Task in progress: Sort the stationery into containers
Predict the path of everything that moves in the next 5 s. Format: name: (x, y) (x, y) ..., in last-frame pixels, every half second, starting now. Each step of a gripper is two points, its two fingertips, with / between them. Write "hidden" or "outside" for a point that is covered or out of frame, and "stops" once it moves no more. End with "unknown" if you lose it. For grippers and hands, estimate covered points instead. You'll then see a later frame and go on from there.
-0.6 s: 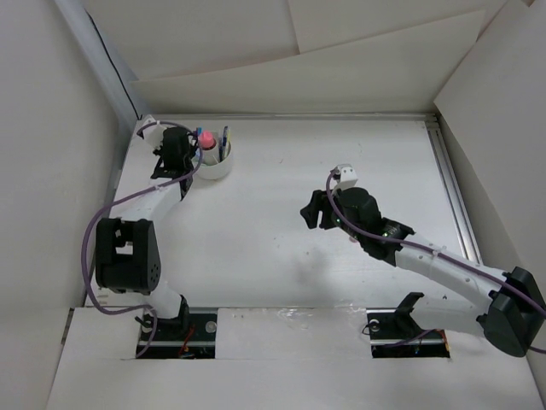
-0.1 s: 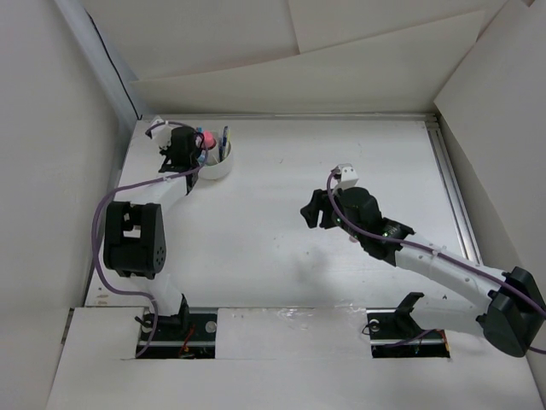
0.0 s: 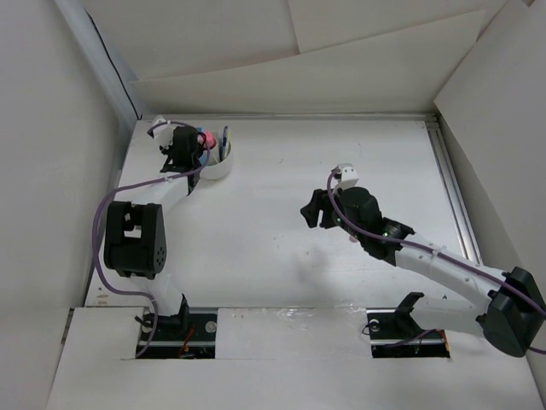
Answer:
pink highlighter: (355, 233) (355, 233) (355, 233) (355, 233) (355, 233) (327, 219) (292, 202) (285, 204) (277, 201) (252, 161) hidden
robot's left gripper: (186, 150)/(193, 142) (190, 154)/(198, 146) (253, 182)/(261, 180) (262, 193)/(270, 192) (267, 193)/(274, 193) (271, 197)/(279, 197) (276, 199)/(286, 199) (280, 202)/(284, 202) (276, 197)/(279, 196) (236, 149)/(239, 147) (196, 141)/(199, 138)
robot's right gripper: (302, 209)/(319, 205) (331, 197)/(331, 197) (350, 210)/(362, 214) (353, 227)/(368, 232) (353, 233)/(360, 235) (339, 224)/(345, 225) (289, 219)/(294, 216) (284, 220)/(289, 218) (278, 219)/(295, 209) (302, 211)/(302, 211) (307, 213)/(315, 211)

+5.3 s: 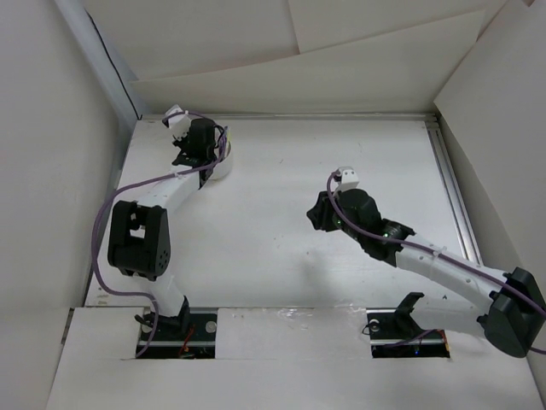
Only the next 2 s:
robot's left gripper: (195, 143)/(198, 140) (194, 149)/(198, 145) (179, 158)/(204, 137) (176, 172)/(201, 153) (173, 183)/(196, 166)
robot's right gripper: (308, 212)/(317, 210) (308, 210)/(318, 208) (307, 210)/(317, 208) (312, 207)/(329, 205) (320, 201)/(345, 199)

